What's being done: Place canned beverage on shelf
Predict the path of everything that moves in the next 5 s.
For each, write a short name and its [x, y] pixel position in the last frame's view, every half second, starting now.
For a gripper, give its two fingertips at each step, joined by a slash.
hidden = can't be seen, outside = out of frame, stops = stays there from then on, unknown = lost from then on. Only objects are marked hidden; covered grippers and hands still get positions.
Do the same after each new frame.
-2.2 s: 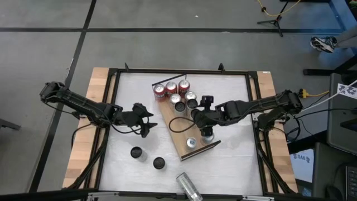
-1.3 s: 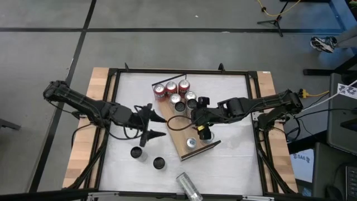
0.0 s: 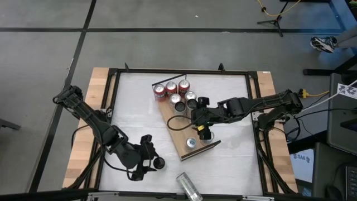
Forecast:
silver can with black lid: [160, 165] [160, 165] [160, 165] [160, 165] [160, 165] [160, 165] [160, 165] [160, 165] [162, 161] [167, 153] [171, 145]
robot's left gripper: [159, 157]/[157, 170] [159, 156]/[157, 171] [157, 155]/[154, 171] [160, 157]/[157, 172] [162, 154]/[160, 169] [162, 154]/[160, 169] [162, 155]/[158, 170] [163, 158]/[159, 173] [165, 158]/[162, 170] [169, 156]/[167, 166] [174, 139]/[175, 150]

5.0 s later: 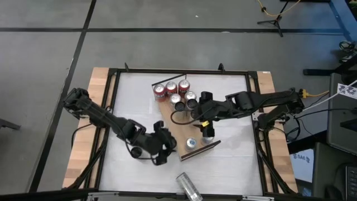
silver can with black lid: [171, 145] [177, 134] [182, 130] [182, 131] [182, 131] [182, 131] hidden hidden hidden hidden hidden
robot's left gripper: [174, 139]/[175, 150] [178, 124]/[182, 134] [182, 124]/[186, 133] [183, 125]/[187, 134] [181, 124]/[187, 136] [179, 122]/[184, 135] [165, 117]/[169, 131] [163, 120]/[165, 134] stops
robot's right gripper: [193, 124]/[193, 108] [193, 124]/[193, 107] [193, 124]/[193, 107] [193, 124]/[193, 107] [193, 124]/[193, 107] [189, 126]/[189, 110] [181, 132]/[183, 117] [178, 137]/[179, 122] stops

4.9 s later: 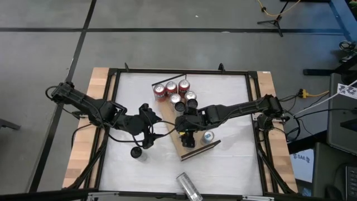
robot's right gripper: [180, 137]/[181, 122] [180, 135]/[181, 125] [180, 136]/[181, 126] [184, 134]/[184, 124] [189, 133]/[189, 122] [192, 132]/[192, 121] [195, 135]/[195, 124] [197, 132]/[197, 121] stops

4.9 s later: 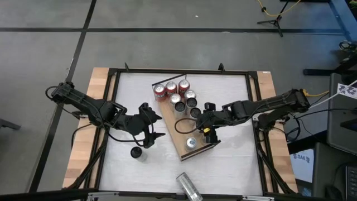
robot's left gripper: [162, 119]/[165, 134] [162, 119]/[165, 134] [162, 119]/[165, 134] [162, 119]/[165, 134] [162, 119]/[165, 134] [162, 119]/[165, 134] [160, 128]/[162, 142] [135, 140]/[138, 153] [132, 144]/[135, 158] [134, 146]/[137, 160] [136, 146]/[139, 160]
robot's right gripper: [199, 131]/[199, 120] [199, 132]/[199, 122] [200, 133]/[200, 121] [200, 134]/[199, 120] [203, 132]/[202, 118] [197, 125]/[196, 109] stops

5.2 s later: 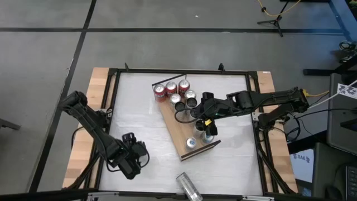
silver can with black lid: [139, 154] [140, 154] [148, 151] [158, 146] [168, 141] [177, 135] [182, 133] stops
robot's left gripper: [138, 147]/[141, 162] [137, 149]/[139, 161] [141, 148]/[144, 157] [164, 128]/[165, 138] [178, 124]/[177, 134] [179, 126]/[179, 136] [180, 127]/[179, 137] [180, 126]/[179, 137] stops

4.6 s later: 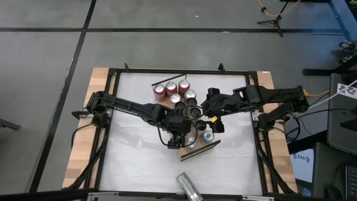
silver can with black lid: [182, 133] [182, 133] [182, 133] [182, 133] [182, 133] [183, 132] [184, 130] [186, 128] stops
robot's left gripper: [183, 126]/[183, 139] [181, 124]/[180, 139] [171, 116]/[169, 133] [159, 113]/[159, 130] [155, 118]/[156, 134] stops
robot's right gripper: [203, 122]/[202, 106] [200, 121]/[199, 105] [192, 127]/[192, 111] [180, 142]/[177, 126] [179, 139]/[178, 124] [181, 139]/[181, 125] [181, 137]/[181, 127] [186, 137]/[186, 126] [188, 136]/[188, 125] stops

